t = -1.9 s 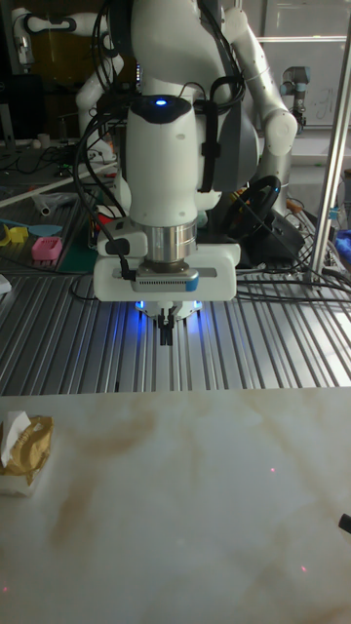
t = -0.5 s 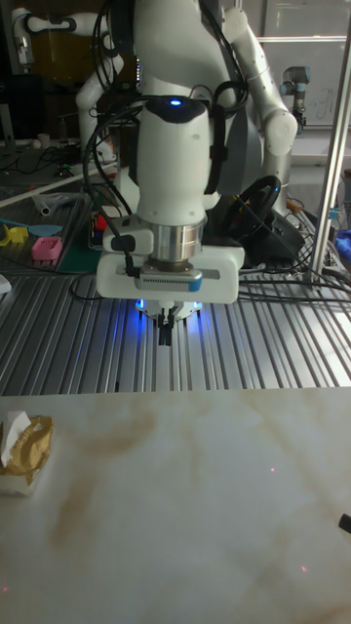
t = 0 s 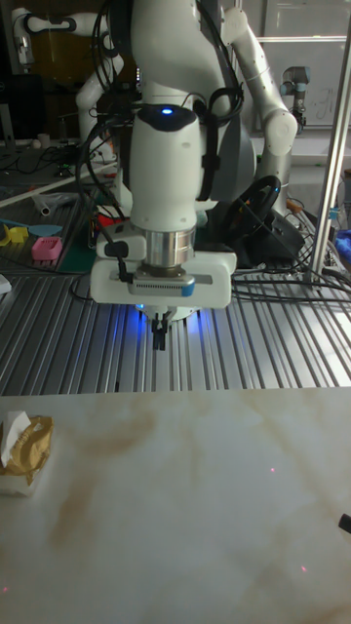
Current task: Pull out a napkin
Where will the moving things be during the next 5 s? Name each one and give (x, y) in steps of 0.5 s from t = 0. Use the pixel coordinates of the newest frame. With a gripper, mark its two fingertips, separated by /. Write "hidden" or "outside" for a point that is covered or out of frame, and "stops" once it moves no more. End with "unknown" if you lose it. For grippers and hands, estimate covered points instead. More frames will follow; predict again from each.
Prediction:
robot gripper: (156, 349)/(162, 349) (143, 354)/(149, 354) (129, 361)/(135, 361) (112, 371)/(119, 371) (96, 381)/(103, 381) (83, 389)/(90, 388) (66, 398)/(73, 398) (48, 408)/(56, 408) (35, 414)/(43, 414) (23, 420)/(31, 419) (21, 421)/(29, 420)

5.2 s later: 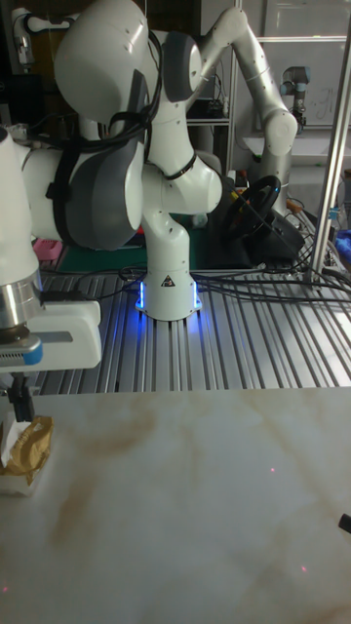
robot gripper: (21, 421)/(29, 421) (21, 421)/(29, 421) (21, 421)/(29, 421) (20, 421)/(28, 421) (20, 421)/(28, 421) (18, 420)/(27, 420) (17, 419)/(25, 419) (13, 418)/(22, 418) (3, 420)/(11, 420) (5, 419)/(13, 419) (2, 417)/(7, 417)

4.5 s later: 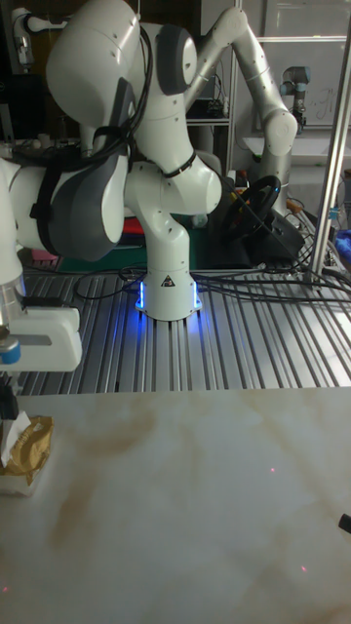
robot gripper: (5, 419)/(13, 419) (2, 417)/(7, 417) (0, 415)/(2, 415) (0, 413)/(1, 413) (0, 411)/(0, 411) (0, 410)/(0, 410) (0, 411)/(2, 410) (0, 413)/(7, 412) (0, 416)/(12, 414) (0, 418)/(17, 417) (0, 420)/(22, 419)

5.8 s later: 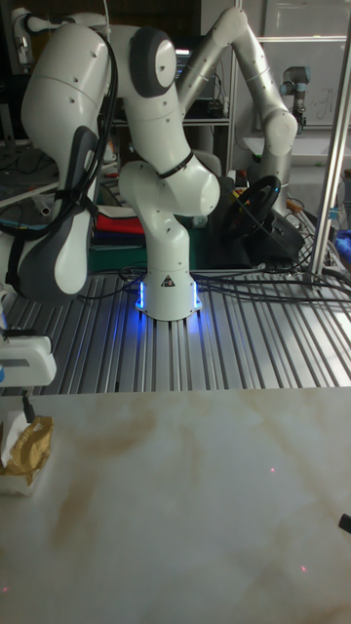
white paper napkin: (13, 435) (13, 435) (13, 435) (13, 435) (13, 435) (13, 435) (13, 434) (12, 433) (12, 431) (12, 429) (11, 426)
robot gripper: (0, 424)/(31, 422) (0, 428)/(31, 425) (0, 432)/(32, 429) (0, 434)/(32, 432) (0, 435)/(31, 432) (0, 435)/(30, 433) (2, 435)/(14, 434) (2, 433)/(10, 433) (2, 431)/(9, 430) (2, 429)/(8, 428) (1, 423)/(7, 422)

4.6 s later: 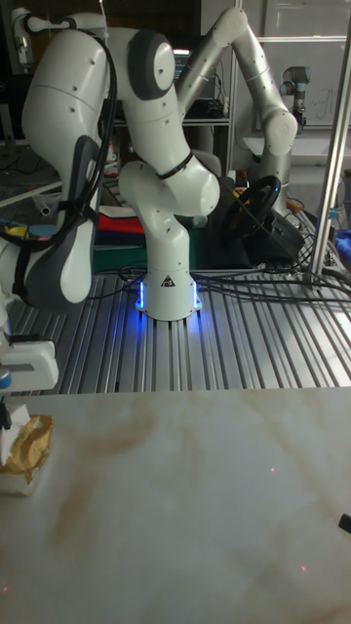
white paper napkin: (12, 429) (11, 425) (11, 421) (11, 418) (10, 415) (10, 411) (11, 407) (13, 402) (18, 397) (26, 390) (49, 390)
robot gripper: (2, 429)/(8, 428) (1, 421)/(7, 421) (1, 414)/(7, 413) (1, 408)/(6, 408) (0, 401)/(4, 401) (0, 394)/(3, 393) (1, 385)/(5, 385) (3, 377)/(9, 376) (9, 369)/(15, 369) (19, 362)/(25, 362) (41, 362)/(47, 362)

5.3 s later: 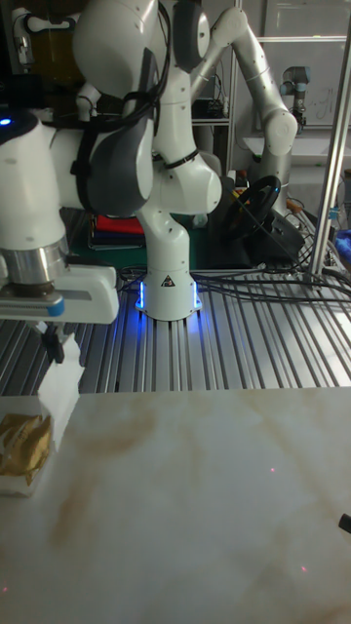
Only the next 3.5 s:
white paper napkin: (62, 389) (71, 393) (80, 396) (89, 399) (96, 400) (102, 443) (109, 457) (116, 464)
robot gripper: (54, 362)/(60, 362) (63, 364)/(69, 365) (72, 367)/(78, 368) (81, 369)/(87, 369) (87, 368)/(93, 368) (79, 367)/(100, 368) (71, 367)/(108, 369) (63, 366)/(116, 370)

